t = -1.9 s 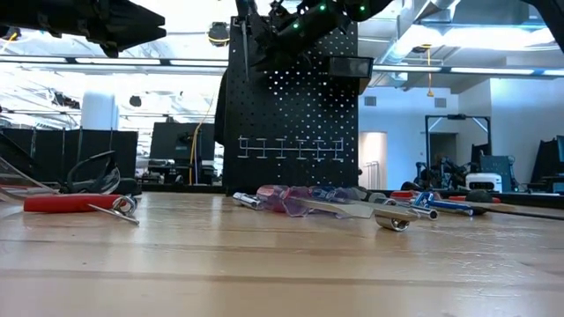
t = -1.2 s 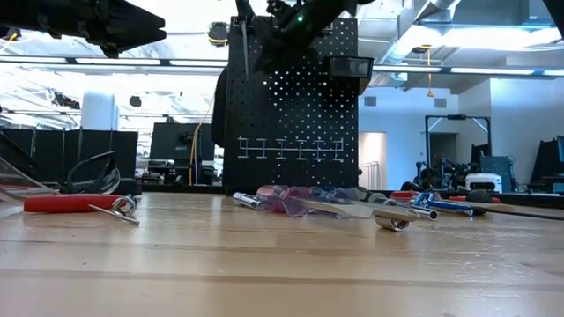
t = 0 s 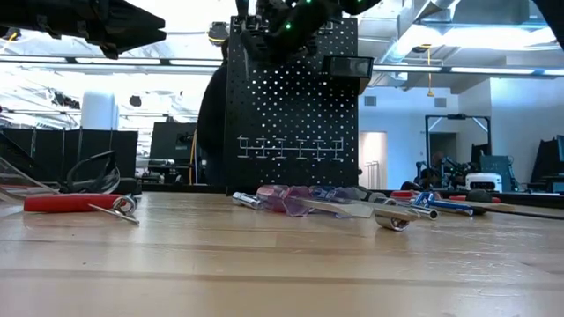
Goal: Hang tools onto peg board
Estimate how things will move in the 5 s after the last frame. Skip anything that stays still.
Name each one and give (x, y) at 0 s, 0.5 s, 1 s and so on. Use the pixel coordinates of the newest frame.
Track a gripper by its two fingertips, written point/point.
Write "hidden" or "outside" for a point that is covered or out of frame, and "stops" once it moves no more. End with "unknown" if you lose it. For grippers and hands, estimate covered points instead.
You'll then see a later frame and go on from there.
grey and black nut driver: (370, 198) (370, 198) (370, 198) (370, 198) (370, 198) (370, 198) (370, 198) (372, 199) (358, 184) (291, 117) (285, 73)
red clear-handled screwdriver: (448, 202) (448, 202) (448, 202) (448, 202) (448, 202) (448, 202) (448, 202) (450, 202) (455, 203) (460, 203) (460, 203)
chrome socket: (382, 206) (382, 206) (382, 206) (382, 206) (382, 206) (382, 206) (382, 206) (381, 206) (377, 207) (364, 208) (362, 208)
long chrome socket: (420, 211) (420, 211) (420, 211) (420, 211) (420, 211) (420, 211) (420, 211) (431, 212) (449, 211) (460, 208) (460, 208)
blue-handled pliers: (441, 203) (441, 203) (441, 203) (441, 203) (441, 203) (441, 203) (441, 203) (450, 203) (461, 203) stops
large black screwdriver: (509, 208) (509, 208) (509, 208) (509, 208) (509, 208) (509, 208) (509, 208) (512, 207) (517, 207) (523, 205) (523, 205)
robot's left gripper: (166, 34)/(166, 25) (166, 37)/(166, 28) (166, 37)/(166, 28) (166, 38)/(166, 29) (165, 48)/(164, 42) (154, 102)/(151, 99) (141, 157)/(137, 161) (144, 160)/(139, 165) (140, 160)/(135, 164) stops
robot's right gripper: (260, 67)/(261, 66) (251, 42)/(252, 42) (252, 64)/(253, 64) (248, 66)/(248, 66) (248, 83)/(248, 83) (337, 113)/(338, 113) (333, 147)/(353, 147) (338, 205)/(365, 202) (338, 210)/(350, 208) (240, 47)/(249, 57) outside

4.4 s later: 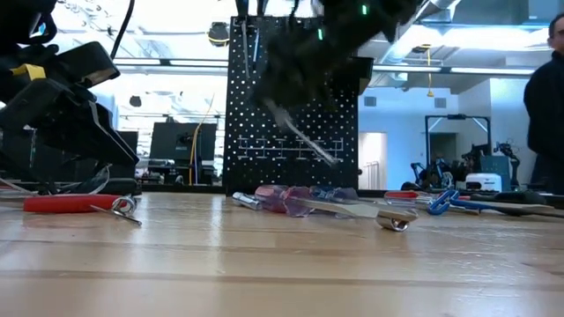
grey and black nut driver: (293, 126) (286, 82) (279, 38) (270, 11) (251, 48) (241, 77) (243, 92) (242, 103) (241, 106) stops
robot's right gripper: (249, 95)/(259, 103) outside outside outside outside/(247, 3) (233, 45)/(244, 47) (236, 60)/(247, 61) (235, 73)/(245, 74) (232, 74)/(243, 74) (233, 81)/(244, 82) (234, 77)/(245, 76)

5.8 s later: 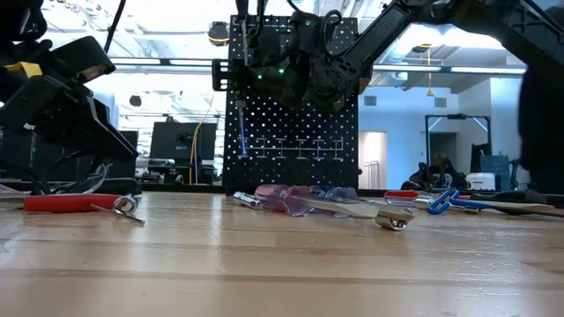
grey and black nut driver: (241, 107) (240, 119) (240, 130) (240, 137) stops
chrome socket: (356, 208) (356, 208) (356, 208) (356, 208) (356, 208) (356, 208) (356, 208) (356, 208) (356, 208) (384, 208) (419, 209)
robot's right gripper: (232, 71)/(243, 72) (230, 75)/(242, 74) (229, 102)/(243, 100) (217, 91)/(239, 88) (211, 50)/(233, 48) (184, 40)/(206, 29) (207, 2)/(229, 9) (277, 110)/(295, 118) (309, 166)/(332, 168) (311, 192)/(340, 196) (314, 216)/(343, 216)

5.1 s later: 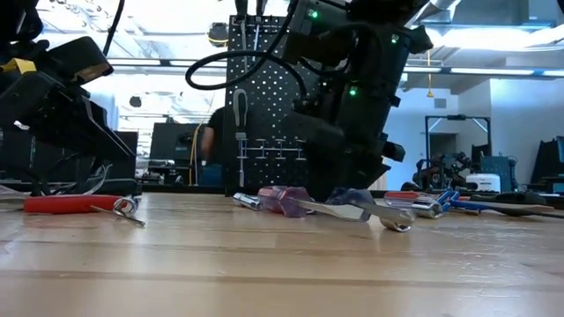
blue clear-handled screwdriver: (366, 206) (366, 206) (366, 206) (364, 202) (357, 184) (326, 115) (295, 46) (277, 6) (272, 8) stops
chrome socket: (396, 221) (389, 221) (389, 220) (472, 219) (539, 217) hidden hidden hidden hidden hidden hidden
chrome socket: (426, 210) (444, 209) stops
robot's right gripper: (312, 210)/(339, 209) (303, 154)/(333, 166) (329, 175)/(363, 184) (337, 221)/(358, 222) (293, 155)/(306, 158) outside outside outside outside outside outside

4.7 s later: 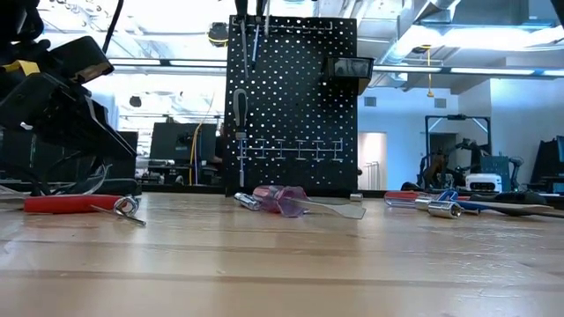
blue clear-handled screwdriver: (268, 7) (270, 7) (272, 7) (275, 11) (275, 17) stops
red clear-handled screwdriver: (460, 203) (460, 203) (460, 203) (460, 203) (460, 203) (460, 203) (460, 203) (460, 203) (460, 203) (459, 203) (351, 155)
chrome socket: (444, 209) (444, 209) (444, 209) (444, 209) (444, 209) (444, 209) (444, 209) (444, 209) (444, 209) (444, 209) (461, 213)
long chrome socket: (460, 208) (460, 208) (460, 208) (460, 208) (460, 208) (460, 208) (460, 208) (460, 208) (460, 208) (459, 208) (431, 209)
robot's right gripper: outside outside outside outside (269, 3)/(278, 8) outside outside (334, 64)/(345, 74) (384, 176)/(405, 171) (401, 218)/(411, 211) (299, 154)/(306, 156)

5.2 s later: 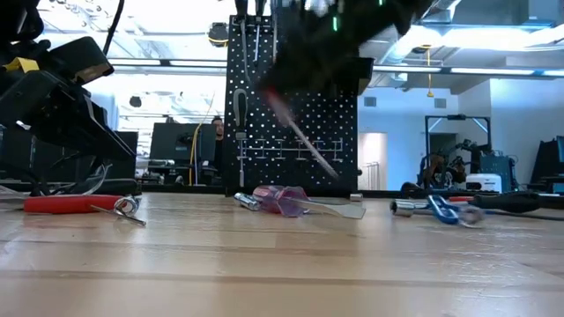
red clear-handled screwdriver: (298, 131) (274, 9) (291, 11) (292, 14) (291, 18) stops
long chrome socket: (418, 209) (427, 210) stops
blue-handled pliers: (455, 210) (485, 217) stops
robot's right gripper: (256, 83)/(262, 89) outside outside outside outside/(299, 6) outside (363, 13)/(368, 19) (476, 128)/(482, 124) (501, 182)/(496, 170) (483, 185)/(480, 176) (483, 199)/(478, 193)

